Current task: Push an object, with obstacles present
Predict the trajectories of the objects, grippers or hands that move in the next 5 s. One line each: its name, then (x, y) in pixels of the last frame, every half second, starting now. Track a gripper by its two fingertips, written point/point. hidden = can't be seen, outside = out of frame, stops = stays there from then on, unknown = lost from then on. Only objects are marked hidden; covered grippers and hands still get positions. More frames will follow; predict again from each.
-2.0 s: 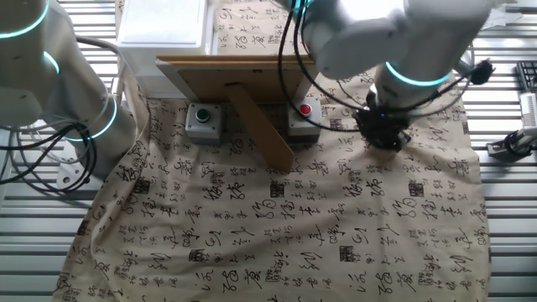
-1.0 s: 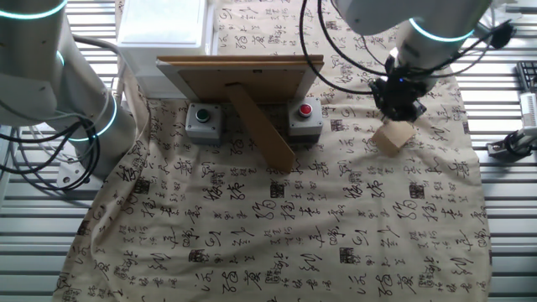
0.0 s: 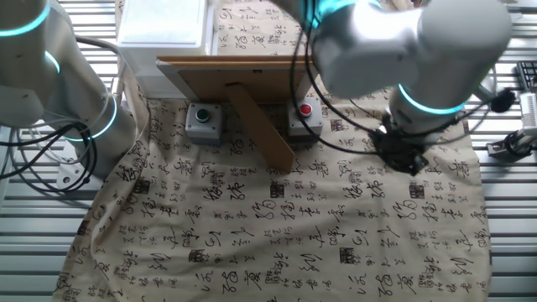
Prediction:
gripper: (390, 166)/(390, 166) (389, 168)/(389, 168) (390, 168)/(390, 168) (390, 167)/(390, 167) (390, 168)/(390, 168) (391, 167)/(391, 167) (390, 167)/(390, 167) (405, 165)/(405, 165) (416, 159)/(416, 159) (408, 151)/(408, 151) (402, 139)/(402, 139)

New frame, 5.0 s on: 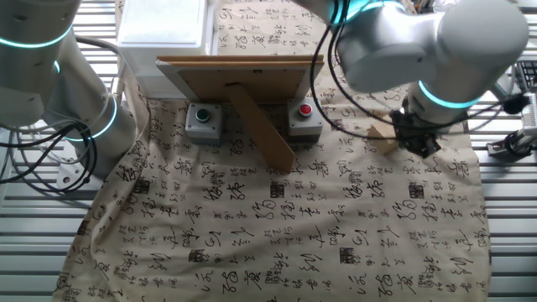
wooden block: (385, 135) (377, 130) (369, 124) (362, 120) (362, 120) (362, 120) (362, 120) (362, 120) (362, 120) (362, 120) (361, 110)
gripper: (403, 142)/(403, 142) (400, 124)/(400, 124) (391, 98)/(391, 98) (402, 91)/(402, 91) (410, 117)/(410, 117) (394, 130)/(394, 130) (380, 136)/(380, 136) (372, 138)/(372, 138) (369, 137)/(369, 137) (364, 133)/(364, 133) (367, 116)/(367, 116)

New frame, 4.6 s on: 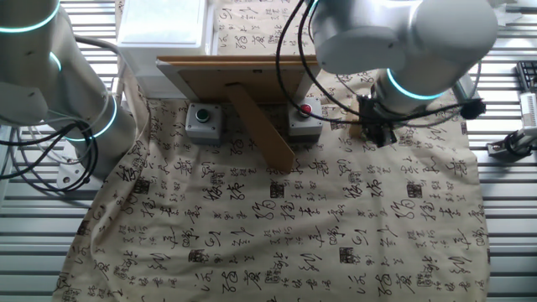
wooden block: (362, 120) (360, 107) (358, 95) (360, 89) (360, 89) (360, 89) (360, 89) (359, 88) (357, 86) (355, 83) (352, 75)
gripper: (365, 130)/(365, 130) (368, 114)/(368, 114) (372, 97)/(372, 97) (376, 88)/(376, 88) (382, 88)/(382, 88) (384, 100)/(384, 100) (378, 108)/(378, 108) (373, 111)/(373, 111) (371, 102)/(371, 102) (369, 88)/(369, 88) (367, 79)/(367, 79)

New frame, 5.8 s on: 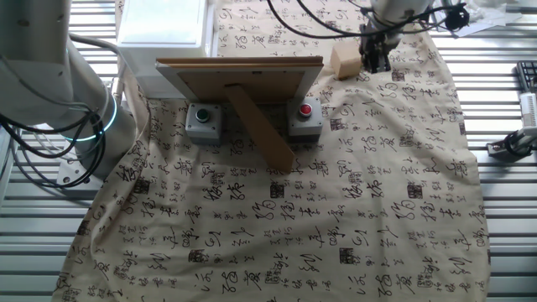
wooden block: (347, 61) (347, 60) (347, 60) (347, 60) (347, 60) (347, 60) (343, 60) (335, 62) stops
gripper: (364, 69)/(364, 69) (364, 66)/(364, 66) (386, 59)/(386, 59) (390, 52)/(390, 52) (385, 55)/(385, 55) (378, 59)/(378, 59) (360, 64)/(360, 64) (350, 67)/(350, 67) (349, 63)/(349, 63) stops

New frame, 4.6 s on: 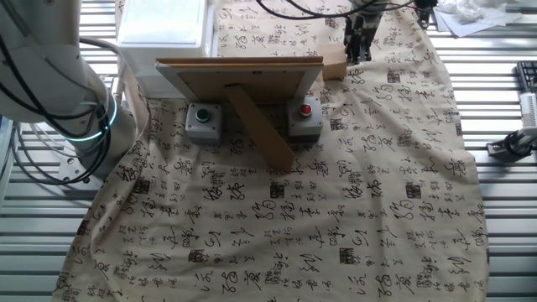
wooden block: (333, 62) (333, 62) (333, 62) (333, 62) (333, 62) (330, 61) (329, 61) (327, 61) (324, 60) (308, 63) (305, 65)
gripper: (349, 63)/(349, 63) (349, 63)/(349, 63) (349, 63)/(349, 63) (349, 63)/(349, 63) (348, 62)/(348, 62) (340, 51)/(340, 51) (339, 54)/(339, 54) (342, 57)/(342, 57) (337, 56)/(337, 56) (319, 67)/(319, 67) (322, 61)/(322, 61)

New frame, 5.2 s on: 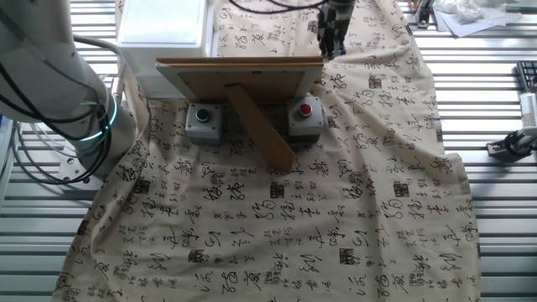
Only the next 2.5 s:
gripper: (323, 60)/(323, 60) (337, 51)/(337, 51) (350, 62)/(350, 62) stops

